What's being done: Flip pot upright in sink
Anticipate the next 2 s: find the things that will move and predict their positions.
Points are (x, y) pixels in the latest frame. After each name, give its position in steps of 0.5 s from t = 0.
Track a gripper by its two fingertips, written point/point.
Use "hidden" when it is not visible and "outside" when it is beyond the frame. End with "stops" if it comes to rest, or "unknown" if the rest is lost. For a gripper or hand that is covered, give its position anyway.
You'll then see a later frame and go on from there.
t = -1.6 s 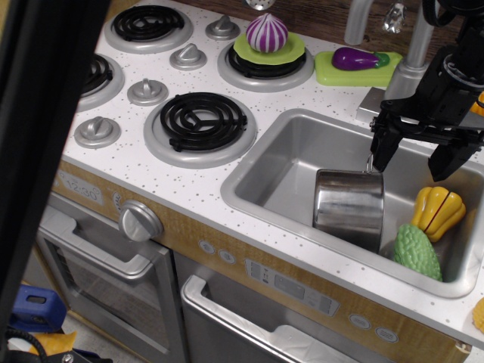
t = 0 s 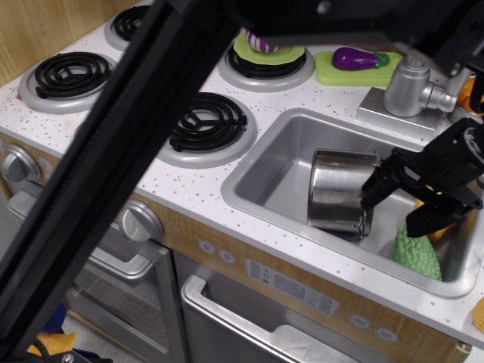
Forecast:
black robot gripper: (365, 207)/(411, 235) (346, 196)/(391, 224) (327, 185)/(372, 212) (312, 184)/(349, 202) (299, 190)/(322, 195)

